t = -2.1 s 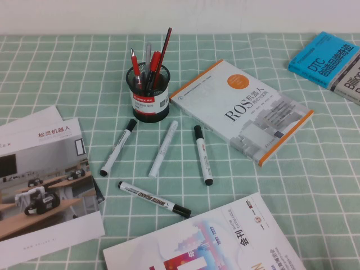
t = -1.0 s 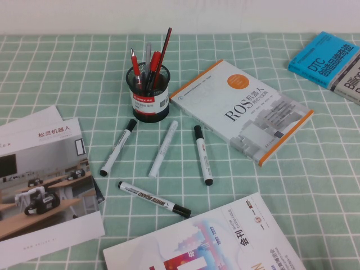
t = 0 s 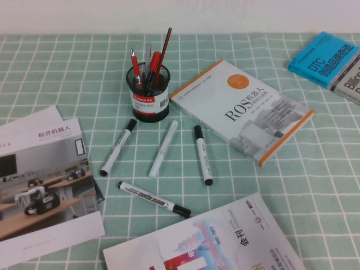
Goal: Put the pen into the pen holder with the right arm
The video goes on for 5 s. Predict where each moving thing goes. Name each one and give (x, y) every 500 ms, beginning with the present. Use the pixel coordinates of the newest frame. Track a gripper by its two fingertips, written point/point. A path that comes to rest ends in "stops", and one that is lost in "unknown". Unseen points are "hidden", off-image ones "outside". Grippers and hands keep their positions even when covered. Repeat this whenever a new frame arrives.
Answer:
white marker with black cap: (203, 155) (203, 155) (203, 155) (203, 155) (203, 155) (204, 150) (210, 96) (191, 47) (165, 40) (155, 51) (149, 65)
robot's right gripper: outside (328, 173)/(328, 173) (211, 150)/(231, 147) (189, 139)/(207, 135) (194, 150)/(211, 146) (198, 149)/(205, 147) (209, 86)/(216, 85) (186, 40)/(193, 39) (159, 31)/(166, 29) (147, 38)/(154, 36) (147, 54)/(153, 51)

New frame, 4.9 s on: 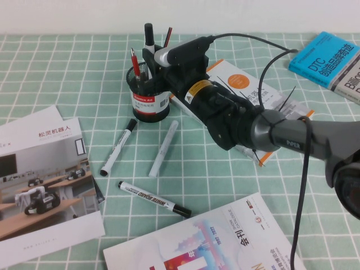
white marker with black cap: (151, 62) (144, 79) (141, 86) stops
robot's right gripper: (146, 53)/(153, 50) (142, 63)/(160, 56) (162, 35)/(166, 34) (287, 30)/(287, 30) outside outside outside outside outside stops

